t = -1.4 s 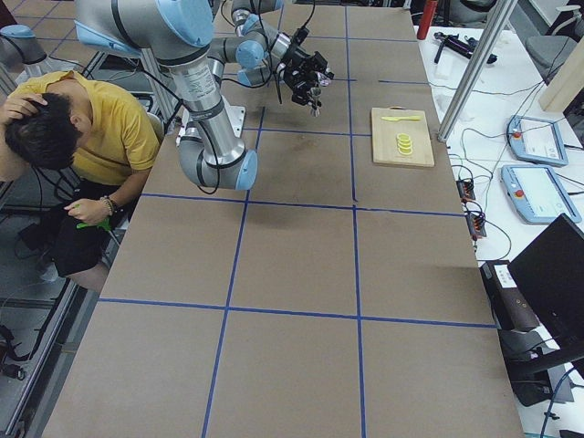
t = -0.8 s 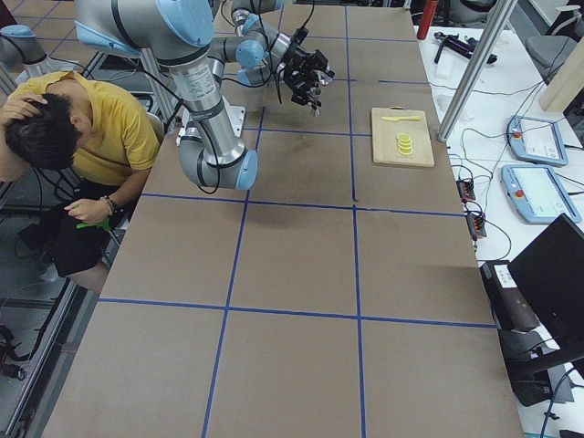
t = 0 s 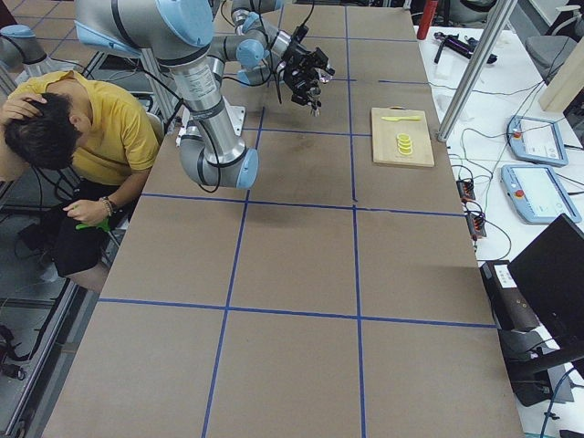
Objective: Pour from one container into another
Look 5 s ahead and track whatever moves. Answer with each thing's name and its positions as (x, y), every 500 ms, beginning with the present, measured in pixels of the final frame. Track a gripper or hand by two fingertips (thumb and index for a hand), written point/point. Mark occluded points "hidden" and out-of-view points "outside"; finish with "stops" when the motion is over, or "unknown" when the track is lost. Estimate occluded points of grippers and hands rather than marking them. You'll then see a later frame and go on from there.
steel jigger: (316, 102) (317, 93) (318, 84) (319, 75) (318, 61) (316, 47) (315, 35) (313, 39) (310, 45) (307, 51) (306, 52)
clear glass cup: (324, 76) (327, 77) (329, 79) (332, 80) (332, 90) (332, 101) (331, 110) stops
hand on the left: (27, 110)/(46, 101) (27, 110)/(46, 101) (27, 110)/(46, 101) (27, 110)/(47, 100) (27, 110)/(46, 101) (27, 110)/(46, 101) (27, 110)/(46, 101) (27, 110)/(47, 101) (27, 110)/(47, 101) (26, 108)/(43, 98) (23, 101)/(34, 91)
robot's left gripper: (319, 109)/(316, 111) (319, 109)/(316, 111) (322, 102)/(318, 104) (324, 82)/(320, 85) (322, 60)/(319, 63) (319, 43)/(317, 46) (319, 41)/(317, 44) (318, 44)/(317, 46) (313, 50)/(312, 52) (308, 58)/(307, 60) (309, 57)/(308, 59)
robot's right gripper: (328, 83)/(334, 76) (328, 79)/(334, 74) (329, 78)/(334, 79) (335, 88)/(339, 91) (334, 111)/(338, 116) (334, 117)/(338, 122) stops

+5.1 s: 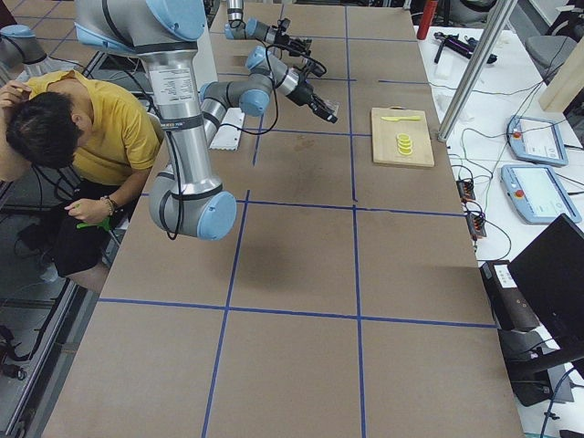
hand on the left: (22, 99)/(31, 89) (35, 160)/(44, 156) (47, 222)/(57, 223) (50, 247)/(59, 251) (42, 235)/(51, 240) (33, 223)/(43, 229) (32, 203)/(41, 210) (35, 193)/(44, 199) (39, 191)/(48, 196) (44, 189)/(52, 192) (47, 190)/(56, 192)
hand on the right: (66, 208)/(70, 214) (67, 209)/(71, 215) (68, 210)/(72, 216) (68, 211)/(72, 216) (66, 211)/(71, 217) (64, 212)/(70, 217) (63, 201)/(65, 212) (63, 195)/(63, 210) stops
robot's left gripper: (309, 58)/(308, 60) (307, 61)/(306, 63) (303, 65)/(302, 67) (302, 67)/(301, 69) (302, 67)/(301, 69) (302, 63)/(297, 71) (302, 60)/(297, 68) (303, 57)/(298, 65) (301, 54)/(295, 62) (301, 51)/(294, 58) (311, 44)/(304, 51)

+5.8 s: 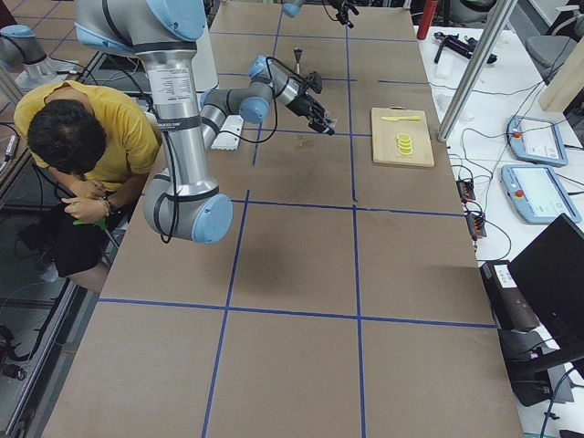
clear glass cup: (328, 122) (321, 145) (315, 167) (313, 177) (311, 188) (308, 197) (305, 200) (301, 204) (298, 205) stops
hand on the left: (90, 195)/(101, 195) (93, 197)/(104, 197) (95, 198)/(105, 199) (87, 196)/(99, 197) (80, 195)/(92, 194) (74, 194)/(87, 193) (73, 195)/(87, 193) (72, 196)/(86, 193) (71, 197)/(86, 194) (71, 198)/(87, 196) (66, 200)/(81, 196)
hand on the right: (62, 200)/(66, 210) (62, 201)/(66, 210) (62, 201)/(66, 211) (66, 197)/(65, 208) (69, 193)/(65, 206) (72, 190)/(65, 204) (72, 190)/(65, 204) (72, 191)/(66, 204) (71, 192)/(67, 205) (70, 196)/(68, 208) (69, 198)/(66, 208)
robot's left gripper: (355, 21)/(350, 32) (358, 8)/(355, 17) outside/(349, 8) outside/(341, 6) stops
robot's right gripper: (333, 127)/(334, 134) (326, 142)/(326, 151) (321, 169)/(320, 178) (318, 183)/(318, 193) (317, 190)/(317, 199) (316, 198)/(316, 208) (313, 202)/(313, 212) (308, 204)/(308, 214) (305, 204)/(305, 215) (304, 203)/(304, 213) (301, 197)/(301, 212)

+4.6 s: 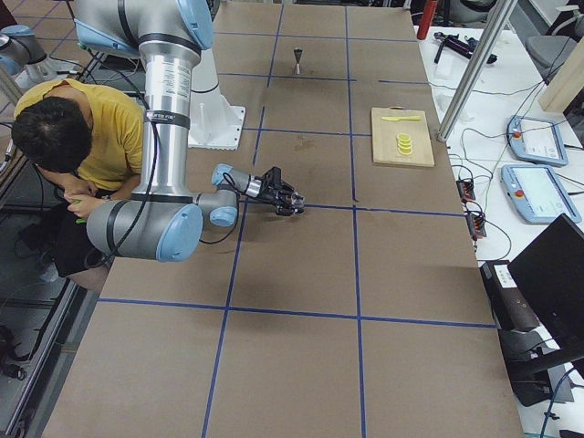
hand on the left: (71, 198)/(88, 196) (65, 200)/(79, 195) (52, 202)/(62, 205) (48, 202)/(56, 210) (52, 202)/(59, 209) outside outside outside outside outside outside
hand on the right: (69, 196)/(68, 208) (69, 198)/(65, 208) (59, 200)/(57, 210) (53, 202)/(53, 210) (53, 202)/(52, 210) outside outside outside outside outside outside
robot's right gripper: (303, 202)/(304, 212) (300, 196)/(300, 213) (297, 196)/(297, 215) (296, 193)/(296, 212) (288, 189)/(289, 208) (275, 191)/(276, 212) (265, 194)/(266, 216) (277, 206)/(278, 230) (299, 226)/(302, 252) (308, 241)/(315, 270) (307, 243)/(317, 274)

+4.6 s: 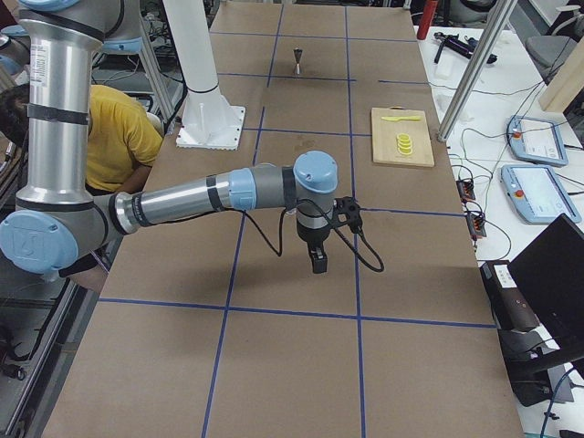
robot's left gripper: outside/(338, 7) outside outside outside outside stops
robot's right gripper: (308, 241)/(317, 270) (306, 247)/(316, 278) (311, 252)/(318, 284) (314, 248)/(323, 277) (320, 244)/(329, 272) (320, 245)/(329, 274) (319, 248)/(327, 277) (311, 259)/(319, 289) (308, 265)/(316, 295) stops

